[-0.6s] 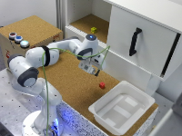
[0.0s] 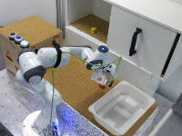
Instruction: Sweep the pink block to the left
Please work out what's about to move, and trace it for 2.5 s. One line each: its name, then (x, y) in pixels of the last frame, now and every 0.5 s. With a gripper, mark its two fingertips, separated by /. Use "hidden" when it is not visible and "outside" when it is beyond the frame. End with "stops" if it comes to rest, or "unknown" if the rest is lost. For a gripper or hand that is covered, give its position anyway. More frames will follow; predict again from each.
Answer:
pinkish-red block: (102, 85) (102, 85) (102, 85) (102, 85) (100, 84) (98, 83)
gripper: (108, 78)/(99, 75) (106, 80)/(103, 78) (106, 81)/(106, 81) (106, 83)/(106, 83) (105, 83)/(105, 83) (103, 81)/(103, 81)

